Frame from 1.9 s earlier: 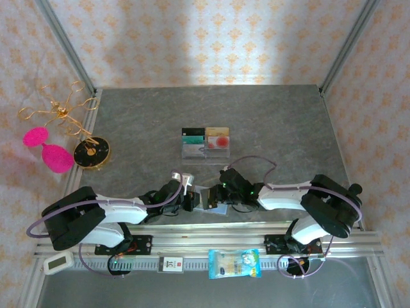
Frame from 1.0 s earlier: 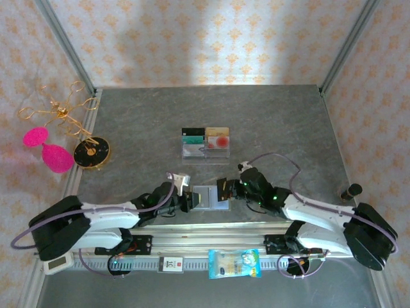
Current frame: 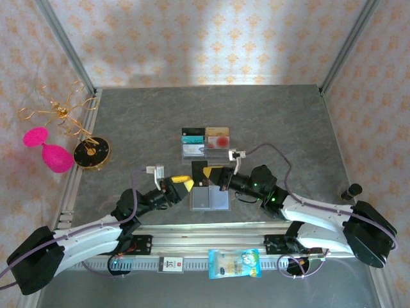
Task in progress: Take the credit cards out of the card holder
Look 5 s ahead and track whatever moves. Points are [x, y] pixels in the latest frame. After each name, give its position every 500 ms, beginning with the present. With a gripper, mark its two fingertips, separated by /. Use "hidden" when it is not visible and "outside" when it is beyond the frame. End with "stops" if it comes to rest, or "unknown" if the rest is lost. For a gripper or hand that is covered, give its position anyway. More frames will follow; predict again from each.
first black credit card: [200, 174] [197, 171] [193, 169] [193, 157] [195, 138] [197, 120] [195, 124] [193, 129] [193, 131] [193, 133] [193, 134]
robot's left gripper: [190, 178]/[193, 181] [190, 177]/[191, 179] [188, 174]/[188, 176] [188, 173]/[188, 173] [193, 142]/[193, 142] [189, 124]/[189, 124] [188, 125]/[188, 125] [185, 129]/[185, 129] [186, 127]/[186, 127] [187, 124]/[187, 128] [185, 103]/[188, 109]
robot's right gripper: [205, 169]/[205, 169] [200, 166]/[200, 166] [200, 163]/[200, 163] [199, 166]/[202, 166] [231, 153]/[235, 154] [240, 151]/[244, 153] [241, 145]/[244, 147] [239, 140]/[242, 143] [238, 137]/[242, 140] [237, 137]/[241, 140] [227, 143]/[234, 147]

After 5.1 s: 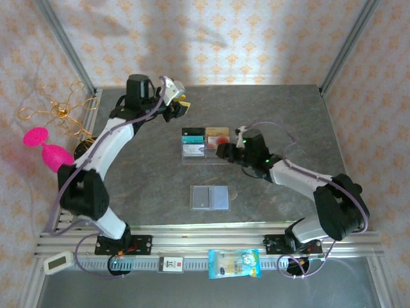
robot's left gripper: [184, 97]/[189, 104] [179, 132]/[182, 134] [179, 164]/[183, 163] [185, 176]/[187, 176] [197, 190]/[197, 190] [213, 194]/[213, 194] [205, 190]/[206, 190] [190, 197]/[191, 197] [192, 193]/[192, 193] [195, 194]/[195, 194] [195, 195]/[195, 195]
robot's right gripper: [218, 149]/[226, 151] [197, 190]/[207, 186] [199, 199]/[208, 193] [203, 196]/[204, 196] [202, 195]/[206, 193] [213, 185]/[221, 184] [215, 185]/[218, 185] [203, 194]/[206, 194] [204, 194]/[207, 194] [204, 192]/[206, 193] [207, 192]/[207, 192]

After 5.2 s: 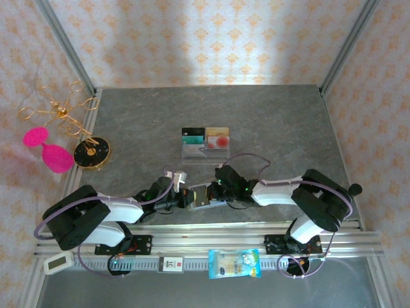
second black credit card: [201, 196] [205, 196] [205, 196] [205, 196] [209, 195] [210, 196] [211, 195] [216, 186] [218, 173] [209, 153] [200, 153]
robot's left gripper: [196, 195]/[196, 195] [194, 193]/[194, 193] [201, 195]/[201, 195] [200, 196]/[200, 196] [199, 196]/[199, 196] [206, 193]/[206, 193] [206, 195]/[206, 195] [206, 195]/[206, 195] [200, 172]/[203, 173] [192, 163]/[194, 165] [190, 160]/[190, 162]
robot's right gripper: [208, 192]/[208, 192] [213, 192]/[213, 192] [211, 192]/[213, 192] [212, 193]/[212, 193] [218, 193]/[218, 193] [213, 190]/[218, 190] [212, 193]/[217, 193] [222, 188]/[222, 188] [222, 170]/[222, 170] [215, 152]/[215, 152] [205, 151]/[205, 151]

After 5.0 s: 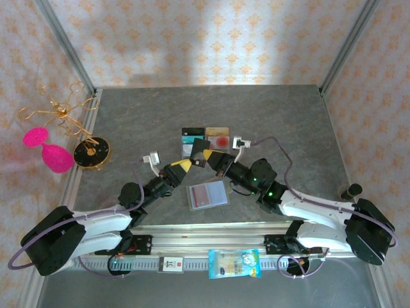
second black credit card: [200, 153] [192, 153] [196, 123] [201, 125] [194, 131] [194, 131] [194, 133] [194, 131] [195, 130] [195, 130] [193, 134]
robot's left gripper: [190, 160]/[190, 162] [189, 160]/[189, 160] [191, 130]/[191, 130] [195, 127]/[195, 127] [187, 131]/[187, 131] [187, 127]/[187, 127] [187, 130]/[187, 130] [187, 129]/[187, 129] [189, 126]/[189, 126] [189, 123]/[190, 126] [185, 105]/[188, 111]
robot's right gripper: [205, 151]/[205, 151] [198, 152]/[198, 152] [223, 146]/[225, 146] [238, 150]/[240, 151] [238, 151]/[240, 153] [236, 146]/[238, 147] [235, 144]/[237, 146] [235, 145]/[237, 147] [234, 146]/[237, 147] [234, 146]/[236, 147] [230, 146]/[237, 149]

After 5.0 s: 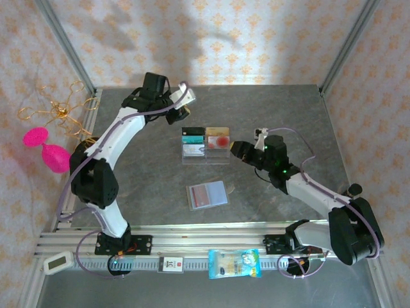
robot's left gripper: [185, 106]/[188, 111] [179, 138]/[184, 140] [170, 169]/[174, 168] [185, 184]/[185, 184] [196, 189]/[196, 189] stops
robot's right gripper: [231, 146]/[237, 149] [202, 181]/[211, 179] [196, 196]/[204, 191] [201, 192]/[201, 192] [206, 189]/[206, 189] [221, 183]/[228, 184] [202, 186]/[207, 186] [215, 185]/[221, 186] [206, 191]/[210, 191] [206, 190]/[210, 190] [213, 188]/[218, 188]

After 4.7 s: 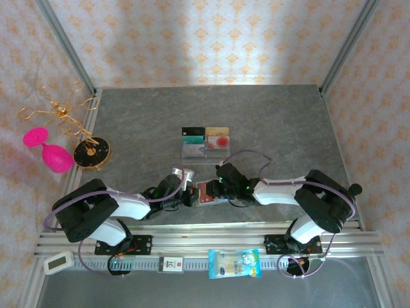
robot's right gripper: [208, 189]/[211, 189] [213, 186]/[216, 186] [211, 191]/[215, 191] [215, 189]/[215, 189] [218, 186]/[221, 186] [215, 185]/[220, 185] [219, 184]/[225, 184] [211, 182]/[217, 181] [211, 187]/[216, 187] [213, 187]/[213, 187] [215, 186]/[215, 186]

